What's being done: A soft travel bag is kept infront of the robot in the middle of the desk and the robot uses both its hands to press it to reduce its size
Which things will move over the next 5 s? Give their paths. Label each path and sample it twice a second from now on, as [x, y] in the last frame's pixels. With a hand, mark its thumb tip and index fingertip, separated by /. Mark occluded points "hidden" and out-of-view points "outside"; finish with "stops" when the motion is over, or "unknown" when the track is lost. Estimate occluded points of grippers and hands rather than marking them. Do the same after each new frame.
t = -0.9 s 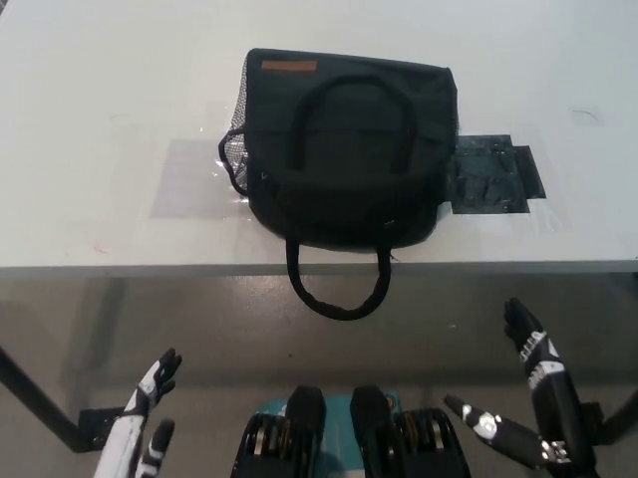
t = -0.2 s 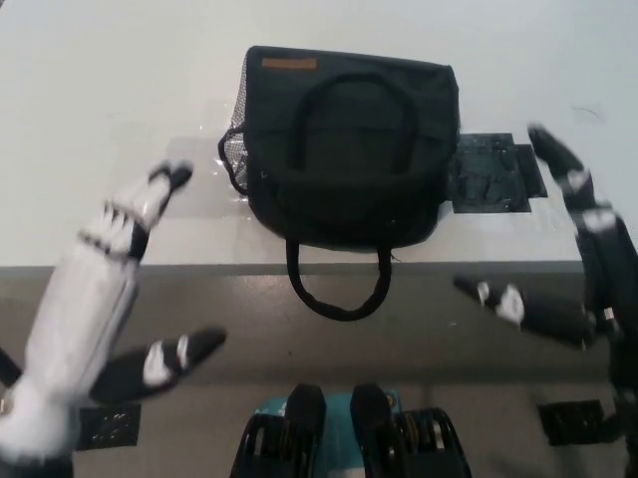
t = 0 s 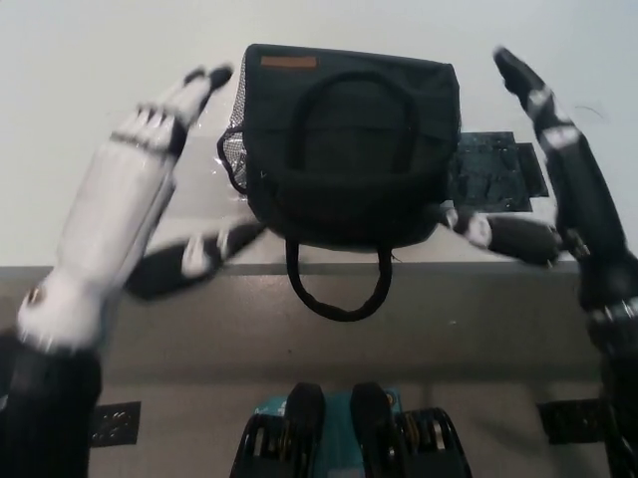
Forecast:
black soft travel bag: [346, 151] [346, 151] [346, 151] [343, 152] [342, 154] [340, 172] [345, 194] [347, 201] [344, 189] [341, 183] [342, 183]
left robot hand: [264, 226]/[230, 69] [318, 54]/[263, 0] [340, 62]/[297, 21] [356, 115]/[304, 66] [370, 124]/[317, 72] [350, 183]/[302, 131] [352, 219]/[304, 166] [353, 227]/[306, 171] [337, 208]/[295, 147] [367, 154]/[333, 73] [320, 230]/[293, 104]
right robot hand: [426, 210]/[499, 50] [354, 124]/[415, 0] [352, 86]/[427, 0] [350, 115]/[397, 2] [340, 144]/[388, 51] [332, 184]/[379, 109] [337, 218]/[383, 147] [341, 226]/[385, 152] [347, 196]/[403, 114] [349, 173]/[411, 63] [398, 199]/[498, 49]

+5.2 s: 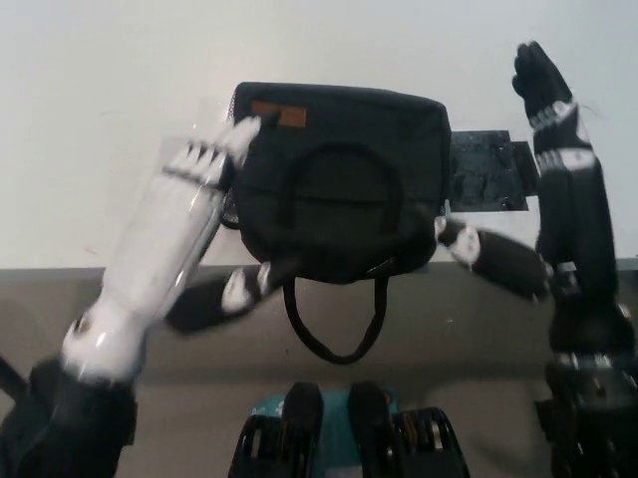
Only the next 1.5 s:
left robot hand: [301, 261]/[277, 116] [213, 449]/[219, 324] [181, 429]/[182, 356] [181, 425]/[182, 371]
right robot hand: [418, 209]/[533, 43] [416, 381]/[500, 233] [405, 415]/[468, 309] [398, 419]/[468, 330]

